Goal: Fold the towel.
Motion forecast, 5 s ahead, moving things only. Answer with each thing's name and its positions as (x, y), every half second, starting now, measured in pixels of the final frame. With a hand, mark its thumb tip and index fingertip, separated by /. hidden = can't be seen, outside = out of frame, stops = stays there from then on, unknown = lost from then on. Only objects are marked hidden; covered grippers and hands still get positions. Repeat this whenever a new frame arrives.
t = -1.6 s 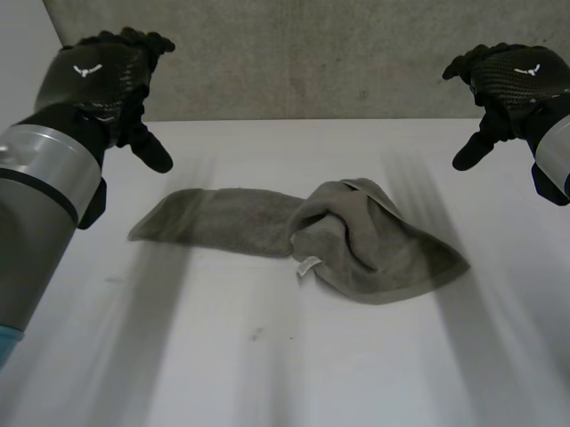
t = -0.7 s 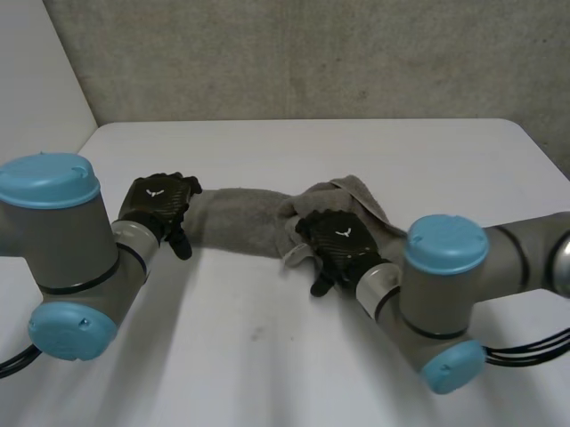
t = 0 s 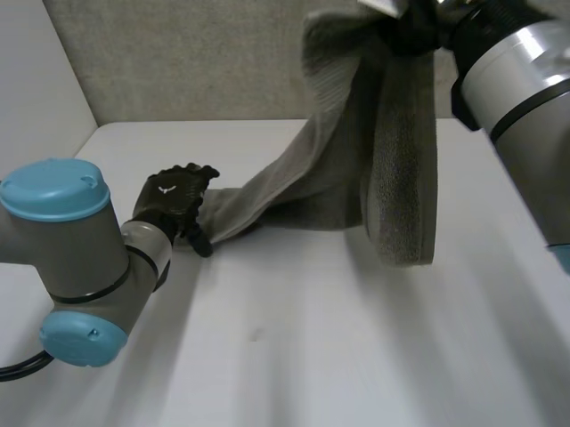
gray towel: (343, 151) (366, 150) (388, 149) (385, 155) (303, 252) (289, 98) (287, 167) (287, 214) stops
left robot hand: (206, 253)/(216, 173) (236, 264)/(248, 185) (267, 275)/(279, 196) (224, 205)/(224, 173) (169, 205)/(185, 174) (147, 36)/(153, 11) (185, 190)/(199, 165) (196, 255)/(221, 208) stops
right robot hand: (398, 43)/(383, 25) (424, 27)/(410, 12) (450, 11)/(436, 0) (490, 7)/(472, 0) (442, 199)/(417, 167) (462, 22)/(452, 0) (423, 171)/(406, 139) (437, 266)/(410, 216) (440, 278)/(405, 227) (434, 287)/(402, 241) (428, 296)/(399, 254)

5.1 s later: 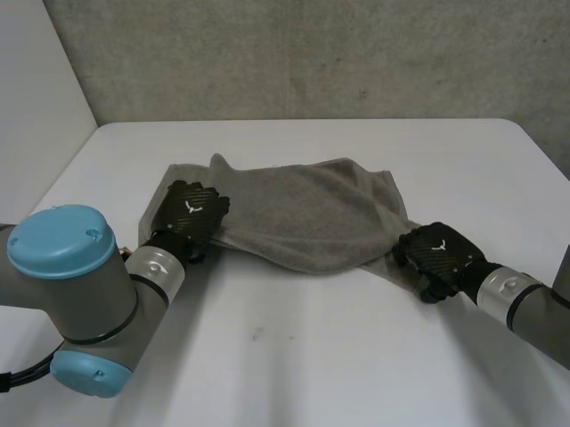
gray towel: (287, 217) (285, 216) (282, 215) (281, 214) (283, 216) (301, 232) (301, 238) (301, 238) (305, 236) (312, 231) (320, 243)
left robot hand: (199, 257)/(225, 208) (199, 258)/(226, 210) (199, 259)/(226, 211) (202, 265)/(228, 217) (203, 276)/(229, 227) (194, 294)/(221, 240) (169, 304)/(198, 242) (148, 316)/(175, 260) (159, 294)/(177, 260) (141, 264)/(157, 234) (120, 270)/(136, 245)
right robot hand: (427, 298)/(398, 257) (420, 286)/(395, 250) (413, 274)/(392, 243) (419, 255)/(403, 227) (439, 237)/(427, 211) (477, 240)/(467, 213) (482, 244)/(471, 216) (480, 247)/(468, 221) (479, 250)/(467, 222) (499, 246)/(483, 219) (533, 261)/(508, 229)

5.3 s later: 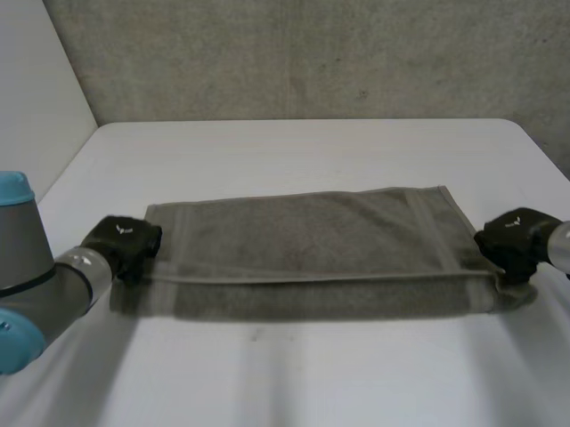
gray towel: (316, 256) (316, 244) (316, 244) (316, 244) (318, 245) (318, 243) (318, 239) (318, 236) (318, 232) stops
left robot hand: (136, 280)/(152, 255) (158, 227)/(166, 206) (163, 241)/(174, 216) (167, 254)/(182, 226) (167, 254)/(182, 226) (164, 251)/(176, 223) (163, 238)/(174, 211) (161, 225)/(172, 200) (160, 213)/(169, 188) (161, 215)/(172, 167) (158, 216)/(171, 147)
right robot hand: (504, 278)/(481, 245) (470, 202)/(449, 164) (476, 232)/(457, 198) (481, 262)/(466, 232) (483, 258)/(470, 236) (487, 230)/(476, 208) (479, 217)/(469, 195) (472, 204)/(461, 182) (464, 191)/(453, 169) (454, 188)/(446, 145) (454, 192)/(446, 133)

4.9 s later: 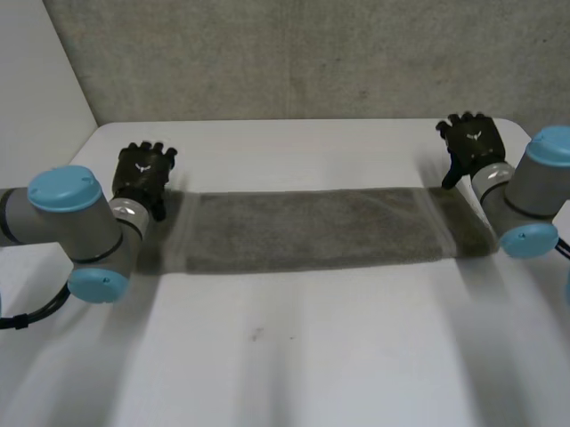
gray towel: (314, 230) (314, 230) (315, 230) (348, 233) (370, 239) (354, 242) (334, 245) (323, 248) (312, 251) stops
left robot hand: (161, 217)/(174, 151) (144, 212)/(159, 129) (158, 231)/(174, 148) (160, 237)/(177, 154) (159, 232)/(175, 145) (203, 228)/(221, 144) (242, 227)/(260, 144) (253, 226)/(270, 142) (265, 226)/(280, 140) (279, 260)/(286, 187) (237, 204)/(247, 107)
right robot hand: (446, 185)/(440, 126) (486, 222)/(472, 162) (485, 242)/(474, 217) (535, 236)/(526, 215) (440, 184)/(422, 151) (404, 225)/(380, 173) (390, 261)/(364, 196) (375, 254)/(349, 185) (360, 247)/(334, 175) (352, 255)/(327, 191) (387, 181)/(366, 103)

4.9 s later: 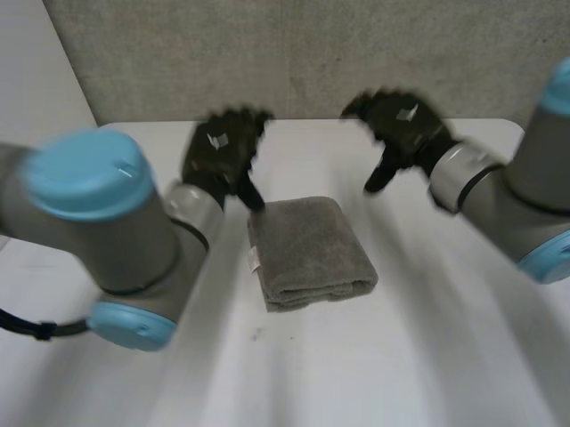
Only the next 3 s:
gray towel: (310, 252) (310, 252) (324, 231) (335, 213) hidden hidden (521, 247)
left robot hand: (259, 208)/(271, 116) (148, 187)/(152, 73) (145, 187)/(147, 78) (143, 189)/(143, 84) (144, 195)/(144, 88) (147, 199)/(147, 93) (154, 203)/(155, 98)
right robot hand: (370, 189)/(344, 114) (458, 153)/(456, 61) (453, 160)/(450, 69) (449, 166)/(444, 75) stops
human hand: outside outside outside (365, 148)/(361, 136) outside outside (517, 178)/(499, 165)

